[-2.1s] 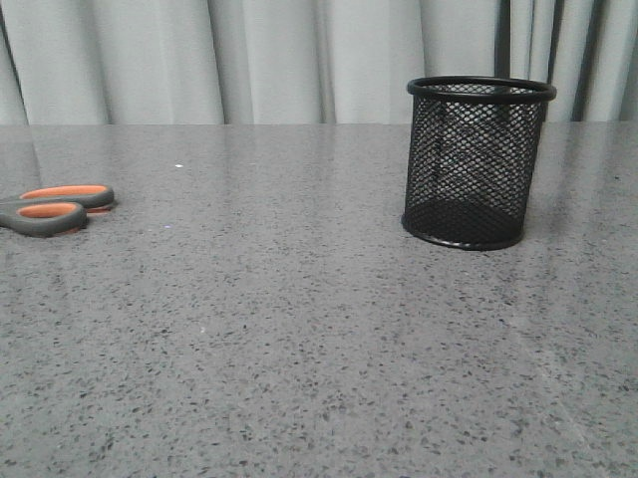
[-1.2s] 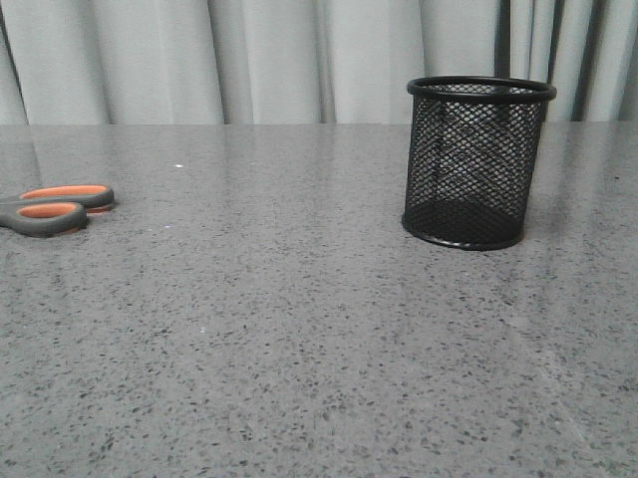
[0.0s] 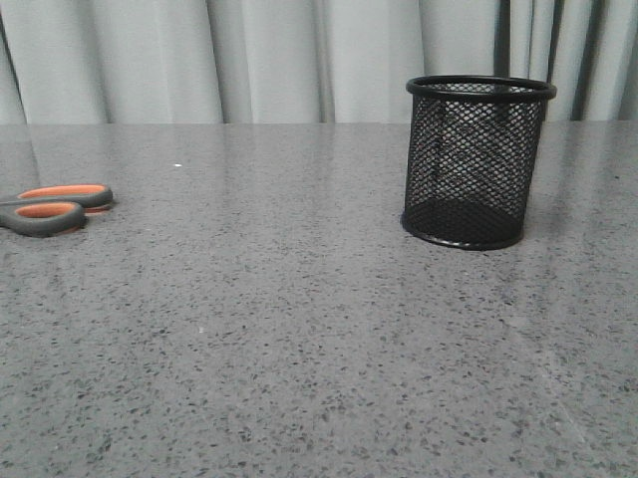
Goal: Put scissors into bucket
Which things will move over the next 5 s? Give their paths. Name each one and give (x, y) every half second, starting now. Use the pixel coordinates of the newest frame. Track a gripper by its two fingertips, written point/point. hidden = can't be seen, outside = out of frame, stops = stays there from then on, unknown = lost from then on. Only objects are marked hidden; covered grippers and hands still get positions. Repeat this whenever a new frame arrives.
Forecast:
grey and orange scissors: (45, 208) (45, 208) (45, 208) (45, 208) (45, 208) (45, 208) (45, 208) (46, 208) (49, 205) (55, 166) (88, 43)
left gripper: outside outside outside outside outside outside (14, 195)/(0, 219) (8, 200)/(0, 222) (4, 202)/(0, 221) (14, 162)/(15, 179) (84, 39)/(92, 53)

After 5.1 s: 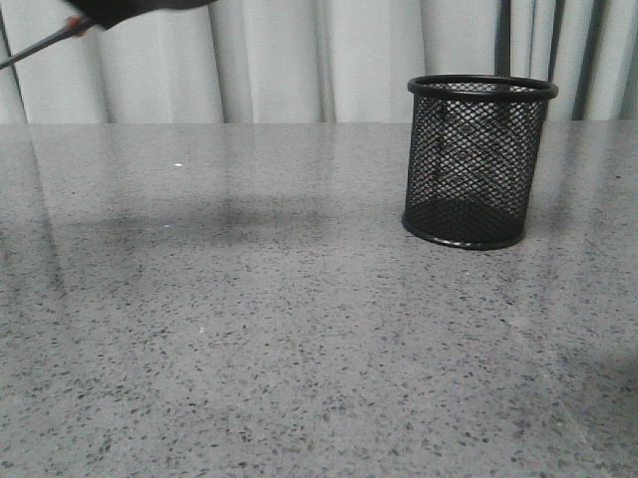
grey and orange scissors: (95, 18) (179, 18) (171, 12) hidden hidden hidden (508, 25) (510, 46) (518, 74) (505, 77) (492, 76)

